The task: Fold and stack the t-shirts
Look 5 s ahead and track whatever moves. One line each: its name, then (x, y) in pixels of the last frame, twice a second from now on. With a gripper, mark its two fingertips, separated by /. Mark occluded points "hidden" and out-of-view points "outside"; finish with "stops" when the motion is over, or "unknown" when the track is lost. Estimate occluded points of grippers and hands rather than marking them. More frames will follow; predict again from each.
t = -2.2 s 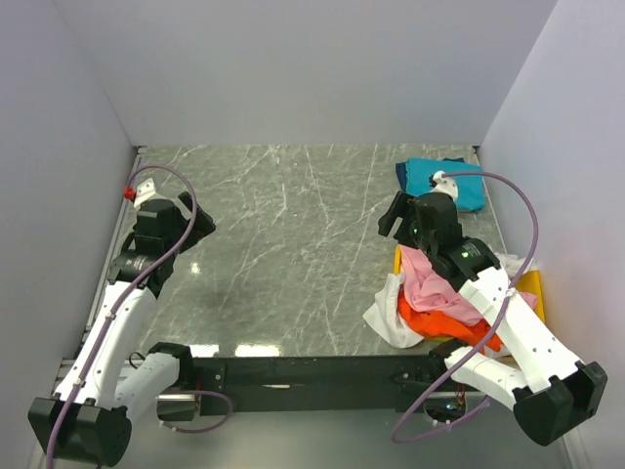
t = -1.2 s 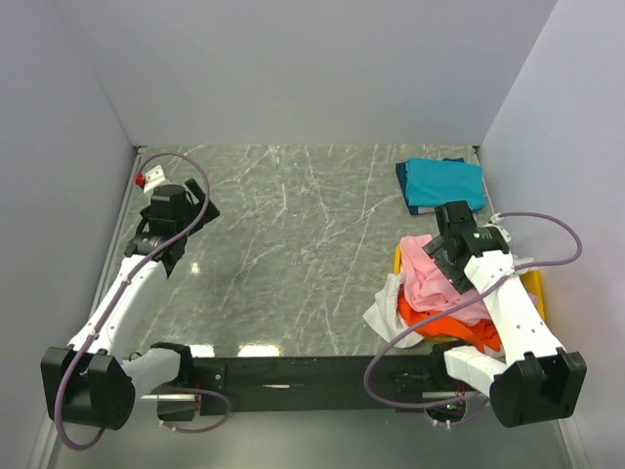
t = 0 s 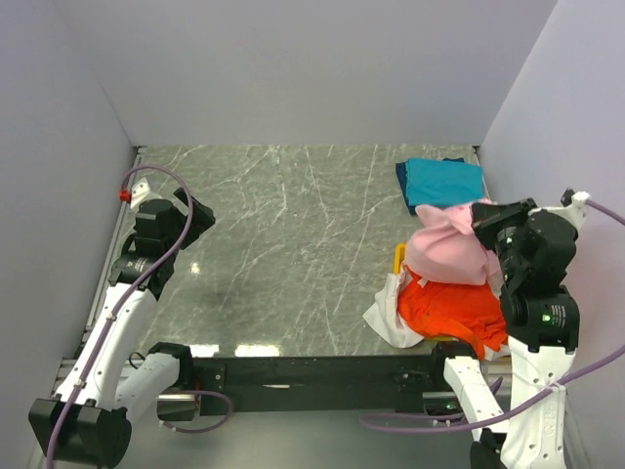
pink t-shirt: (454, 246) (351, 204) (306, 210) (283, 221) (283, 221) (284, 221) (283, 219) (270, 199) (256, 158) (270, 191) (282, 215)
robot's left gripper: (183, 231)/(210, 210) (179, 230)/(207, 210) (176, 239)/(203, 217) (195, 245)/(218, 225) (206, 222)/(221, 209) (201, 220)/(217, 209) (211, 218)/(211, 218) (174, 160)/(174, 160) (102, 128)/(102, 128) (143, 120)/(143, 120) (174, 163)/(196, 145)
robot's right gripper: (475, 202)/(475, 202) (350, 141)/(350, 141) (336, 203)/(356, 208) (331, 209)/(348, 213) (329, 211)/(344, 217) (325, 217)/(339, 223) (323, 211)/(323, 211) (327, 160)/(327, 160) (358, 116)/(358, 116) (350, 131)/(350, 131) (333, 195)/(346, 200)

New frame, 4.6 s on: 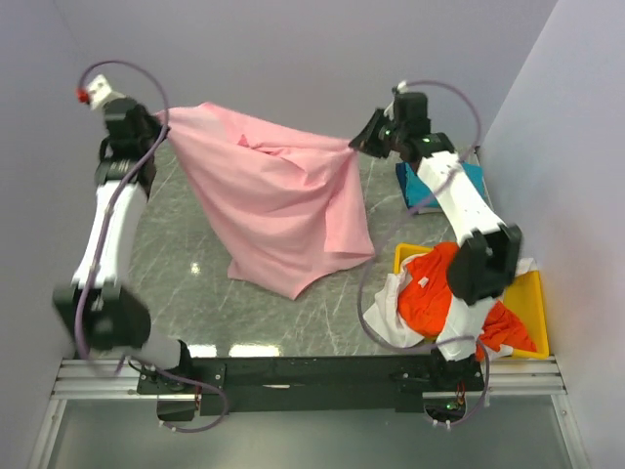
pink t-shirt: (273, 197) (284, 218) (288, 227) (288, 227) (288, 225) (283, 220) (274, 217) (271, 220) stops
robot's left gripper: (153, 122)/(157, 119) (176, 169)/(197, 151) (215, 218)/(237, 204) (226, 243)/(247, 230) (242, 240)/(242, 240) (236, 211)/(236, 211) (250, 183)/(251, 182) (231, 182)/(252, 175) (235, 264)/(249, 258) (243, 283)/(254, 278) (245, 289)/(254, 284)
robot's right gripper: (349, 144)/(350, 145) (330, 202)/(344, 206) (337, 253)/(350, 255) (339, 262)/(351, 262) (345, 267)/(345, 267) (327, 269)/(327, 269) (268, 274)/(268, 274) (270, 255)/(281, 255) (310, 223)/(320, 227) stops

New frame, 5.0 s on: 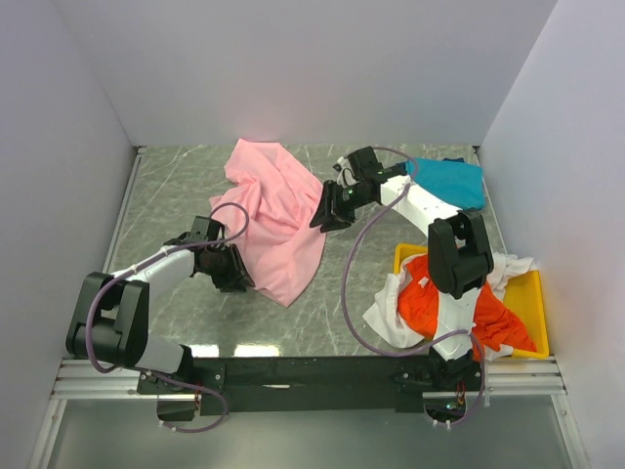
pink t-shirt: (270, 221) (270, 221) (270, 221) (267, 221) (263, 222) (256, 218) (260, 191) (276, 206) (284, 226) stops
robot's left gripper: (245, 289)/(254, 284) (248, 287)/(253, 284) (248, 281)/(248, 281) (232, 266)/(232, 266) (223, 270)/(223, 270) (213, 258)/(213, 258) (144, 113)/(144, 113) (161, 218)/(161, 218) (168, 232)/(168, 232) stops
robot's right gripper: (311, 225)/(320, 230) (311, 226)/(320, 231) (311, 226)/(320, 231) (307, 195)/(318, 199) (313, 199)/(326, 203) (311, 205)/(311, 205) (325, 151)/(325, 151) (342, 272)/(351, 271) (343, 222)/(354, 225) (328, 228)/(338, 230) (319, 233)/(328, 234)

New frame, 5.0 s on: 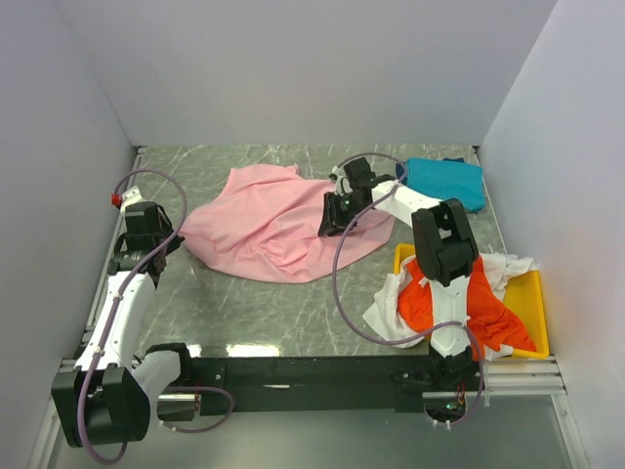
pink t-shirt: (284, 226) (285, 227) (277, 198) (242, 150) (280, 241) (281, 245) (281, 245) (281, 245) (281, 245) (265, 235) (260, 200)
robot's left gripper: (173, 235)/(173, 235) (176, 236)/(176, 236) (139, 159)/(139, 159) (72, 103)/(72, 103) (158, 231)/(158, 231) (164, 238)/(164, 238) (164, 239)/(164, 239) (165, 242)/(165, 242) (163, 243)/(163, 243) (140, 219)/(140, 219) (83, 148)/(83, 148)
robot's right gripper: (319, 235)/(326, 236) (324, 240)/(324, 240) (337, 160)/(337, 160) (393, 102)/(393, 102) (378, 269)/(389, 273) (353, 231)/(367, 236) (330, 244)/(342, 245) (333, 244)/(346, 244) (338, 246)/(338, 246) (350, 194)/(350, 194) (388, 137)/(388, 137)

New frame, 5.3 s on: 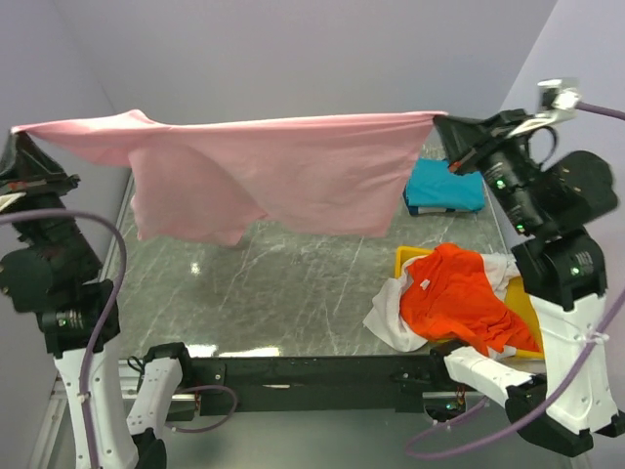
pink t-shirt: (258, 174) (260, 202) (263, 189) (253, 158) (255, 213) (278, 270) (278, 269) (275, 262) (264, 244) (257, 233) (257, 233)
robot's left gripper: (15, 126)/(15, 126) (91, 95)/(91, 95) (85, 107)/(85, 107) (12, 99)/(12, 99) (116, 91)/(117, 91) (168, 163)/(194, 148) (199, 230)/(221, 209) (203, 233)/(222, 212) (198, 205)/(218, 187) (192, 191)/(214, 174) (178, 178)/(203, 161)
robot's right gripper: (435, 111)/(435, 111) (394, 100)/(394, 100) (406, 104)/(406, 104) (448, 80)/(448, 80) (393, 86)/(393, 86) (354, 160)/(376, 165) (346, 181)/(367, 186) (321, 222)/(343, 227) (317, 220)/(338, 225) (312, 210)/(332, 216) (320, 208)/(341, 213)

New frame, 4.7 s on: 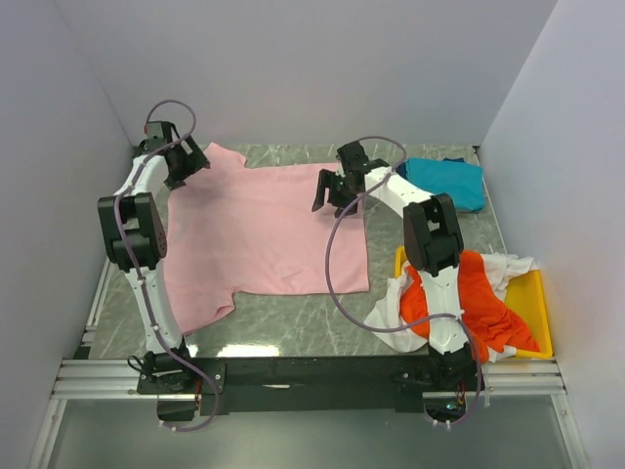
pink t-shirt: (257, 233) (257, 233) (256, 231) (254, 219) stops
robot's left gripper: (186, 183)/(209, 167) (186, 211)/(210, 194) (190, 226)/(214, 210) (190, 208)/(214, 193) (174, 200)/(201, 184) (159, 278)/(180, 256) (166, 296)/(175, 281) (169, 304)/(176, 290) (170, 302)/(174, 296) (172, 297)/(173, 296) (172, 294)/(172, 294)
robot's right gripper: (314, 210)/(335, 215) (325, 223)/(347, 227) (331, 235)/(353, 239) (331, 224)/(352, 228) (329, 211)/(349, 215) (337, 222)/(358, 227) (337, 221)/(358, 227) (337, 220)/(358, 226) (338, 221)/(358, 227) (349, 255)/(368, 260) (346, 276)/(359, 278)

